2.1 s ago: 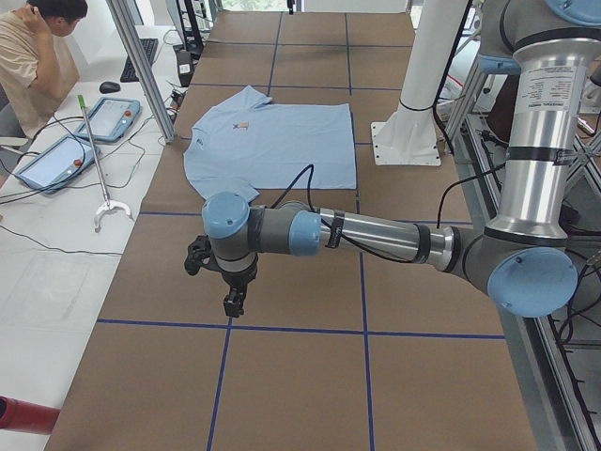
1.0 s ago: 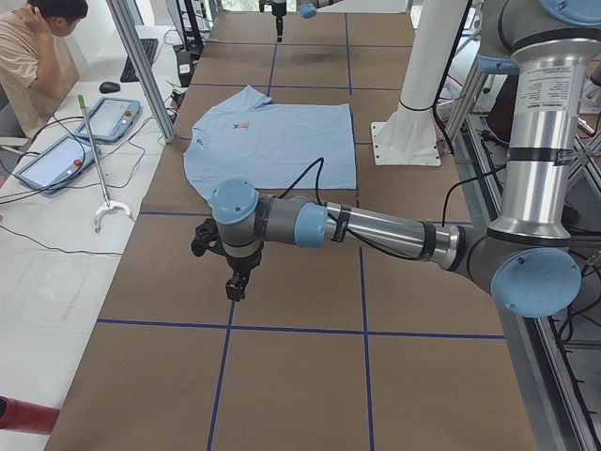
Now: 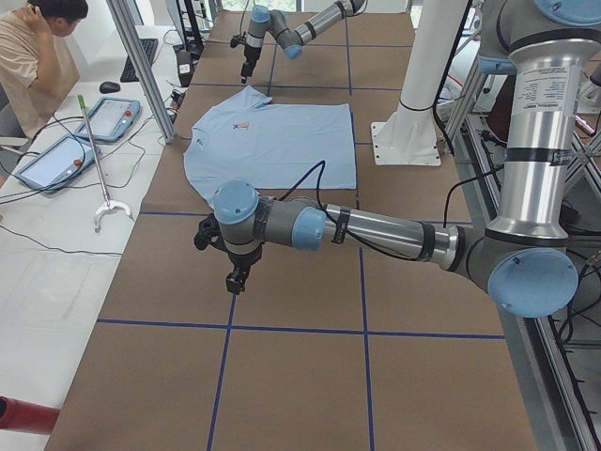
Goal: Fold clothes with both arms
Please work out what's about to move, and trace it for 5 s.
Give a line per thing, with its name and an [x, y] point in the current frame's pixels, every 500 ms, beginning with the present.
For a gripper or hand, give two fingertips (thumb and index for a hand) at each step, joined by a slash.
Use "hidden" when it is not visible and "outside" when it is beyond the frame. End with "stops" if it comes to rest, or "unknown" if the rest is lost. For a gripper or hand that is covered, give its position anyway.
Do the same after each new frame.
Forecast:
hand on the left: [40, 15]/[33, 6] [41, 15]/[34, 6] [42, 16]/[35, 6] [42, 16]/[36, 7] [40, 14]/[33, 5] [38, 11]/[31, 3] [37, 8]/[28, 1] [37, 9]/[29, 1] [49, 20]/[44, 14] [81, 49]/[84, 50] [91, 58]/[96, 60]
robot's left gripper: [241, 288]/[257, 259] [242, 289]/[257, 260] [242, 291]/[257, 262] [243, 291]/[258, 262] [242, 287]/[258, 258] [238, 271]/[255, 243] [235, 225]/[245, 199] [226, 209]/[232, 185] [214, 214]/[219, 193] [214, 213]/[218, 195] [218, 215]/[221, 200]
robot's right gripper: [244, 85]/[250, 78] [245, 89]/[250, 83] [247, 89]/[248, 87] [242, 93]/[242, 93] [238, 109]/[238, 109] [234, 116]/[236, 116] [233, 116]/[241, 113] [240, 101]/[249, 99] [244, 94]/[253, 94] stops

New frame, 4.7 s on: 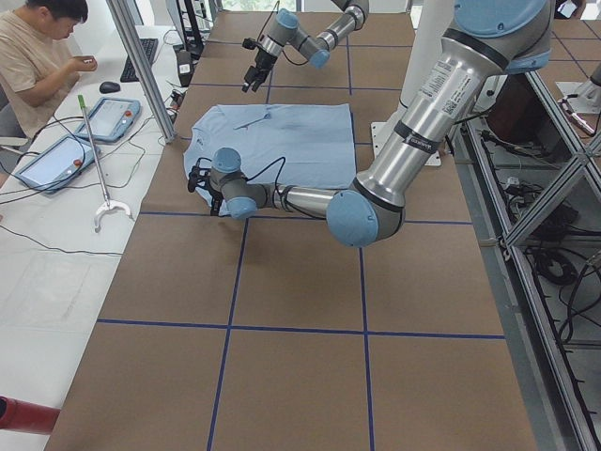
hand on the left: [91, 59]/[97, 62] [90, 57]/[96, 60] [87, 54]/[93, 56] [83, 51]/[89, 52] [75, 44]/[79, 44] [58, 30]/[56, 25] [43, 17]/[35, 8] [43, 18]/[35, 9] [44, 22]/[37, 13] [48, 66]/[47, 64] [52, 107]/[56, 110]
hand on the right: [87, 57]/[94, 58] [86, 55]/[93, 56] [85, 54]/[91, 55] [83, 53]/[89, 55] [82, 53]/[87, 55] outside outside outside outside outside [54, 101]/[61, 103]
robot's left gripper: [215, 213]/[219, 196] [219, 216]/[222, 202] [219, 208]/[220, 205] [224, 173]/[224, 172] [231, 160]/[231, 160] [235, 155]/[236, 145] [253, 146]/[253, 130] stops
robot's right gripper: [245, 93]/[253, 92] [244, 92]/[253, 92] [244, 92]/[253, 92] [243, 92]/[252, 91] [244, 93]/[253, 92] [251, 93]/[260, 91] [298, 102]/[305, 98] [329, 104]/[337, 98] [344, 108]/[352, 101] [345, 109]/[351, 103] [345, 108]/[348, 106]

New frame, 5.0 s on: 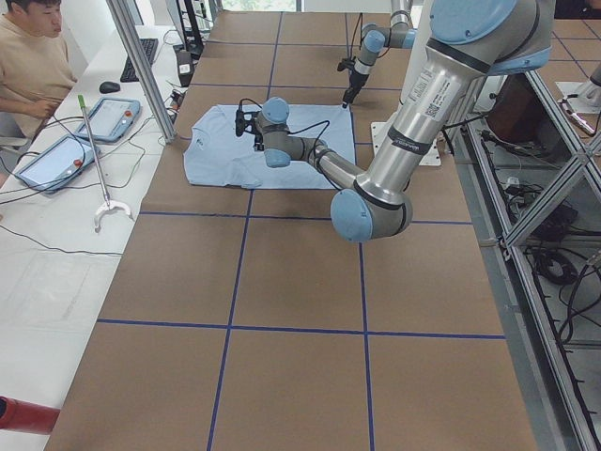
hand on the left: [53, 105]/[57, 109] [44, 118]/[46, 123] [35, 132]/[35, 138] [30, 139]/[30, 146] [31, 139]/[31, 146] [31, 139]/[30, 146] [30, 140]/[29, 146] [29, 140]/[27, 147] [24, 138]/[22, 145] [18, 137]/[16, 143] [19, 136]/[18, 143]
hand on the right: [54, 101]/[61, 103] outside outside outside outside outside outside outside outside [62, 85]/[72, 84] [64, 84]/[74, 83]
robot's left gripper: [255, 147]/[256, 130] [256, 146]/[257, 130] [294, 149]/[292, 132] [336, 174]/[332, 158] [349, 186]/[344, 172] [354, 189]/[350, 178] [354, 188]/[351, 182] [354, 190]/[352, 184] [354, 187]/[354, 187] [355, 173]/[355, 173] [362, 156]/[362, 155]
robot's right gripper: [345, 109]/[349, 105] [346, 107]/[346, 107] [346, 107]/[346, 107] [346, 107]/[346, 106] [345, 106]/[345, 106] [345, 107]/[345, 107] [345, 107]/[345, 107] [345, 107]/[345, 107] [345, 107]/[345, 107] [345, 101]/[345, 101] [348, 90]/[348, 90]

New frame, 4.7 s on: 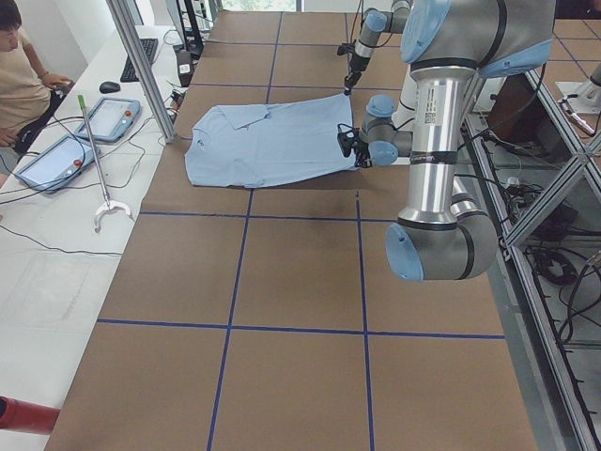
light blue t-shirt: [272, 142] [267, 143] [261, 144] [256, 145] [248, 144] [243, 145] stops
hand on the left: [16, 136]/[14, 143] [21, 136]/[20, 143] [26, 136]/[26, 142] [31, 135]/[31, 142] stops
robot's left gripper: [357, 167]/[357, 166] [363, 150]/[362, 149] [336, 149]/[336, 148] [287, 151]/[287, 151] [239, 158]/[239, 158] [216, 164]/[216, 164] [210, 172]/[210, 172] [209, 176]/[209, 176] [209, 177]/[208, 174] [209, 175]/[208, 169] [214, 167]/[213, 160]
robot's right gripper: [346, 97]/[346, 97] [346, 87]/[346, 87] [323, 88]/[323, 88] [279, 86]/[280, 86] [250, 88]/[250, 87] [236, 94]/[236, 94] [232, 97]/[232, 97] [228, 97]/[229, 97] [225, 97]/[225, 97] [222, 98]/[225, 96] [248, 98]/[257, 93]

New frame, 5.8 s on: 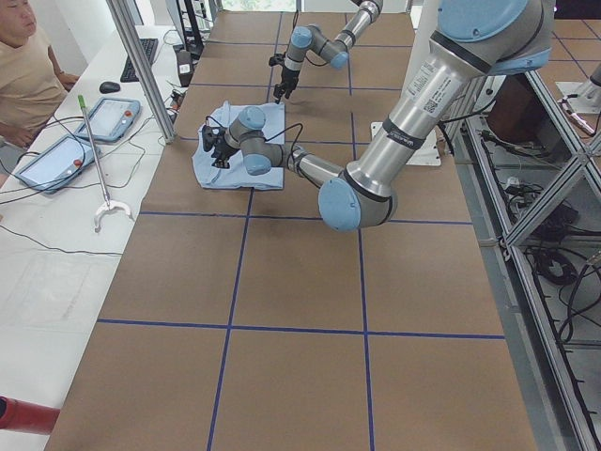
light blue t-shirt: [241, 147] [241, 147] [241, 147] [241, 146] [253, 142] [291, 130] [326, 118] stops
hand on the left: [32, 135]/[32, 142] [32, 136]/[32, 142] [31, 136]/[31, 143] [34, 124]/[37, 130] [37, 96]/[41, 101] [29, 63]/[28, 66] [22, 33]/[15, 33] [23, 34]/[17, 34] [22, 35]/[15, 35] [21, 36]/[12, 36] [29, 49]/[23, 50]
robot's left gripper: [214, 166]/[214, 158] [215, 167]/[214, 159] [215, 167]/[214, 159] [215, 168]/[214, 160] [220, 157]/[220, 148] [245, 143]/[243, 131] [277, 142]/[271, 125] [316, 157]/[308, 143] [323, 164]/[316, 153] stops
robot's right gripper: [278, 105]/[287, 100] [278, 107]/[287, 102] [278, 107]/[285, 103] [279, 105]/[280, 105] [298, 90]/[298, 90] [365, 82]/[365, 82] [383, 89]/[388, 80] [338, 87]/[349, 78] [318, 86]/[329, 80] stops

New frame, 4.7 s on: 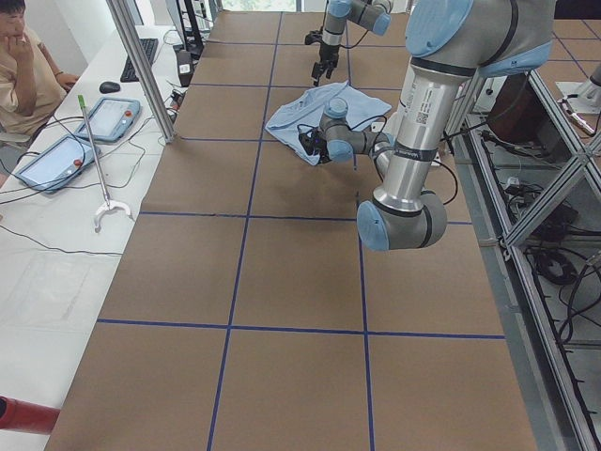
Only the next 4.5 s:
hand on the left: [21, 37]/[11, 37] [33, 56]/[29, 57] [46, 75]/[46, 77] [59, 94]/[64, 96] [58, 103]/[62, 107] [55, 108]/[58, 112] [53, 111]/[55, 116] stops
robot's left gripper: [320, 163]/[316, 155] [319, 163]/[315, 156] [315, 160]/[315, 160] [305, 159]/[305, 159] [309, 159]/[306, 153] [312, 163]/[309, 156] [313, 166]/[309, 158] [315, 167]/[311, 159] [315, 166]/[313, 161] [313, 159]/[313, 159]

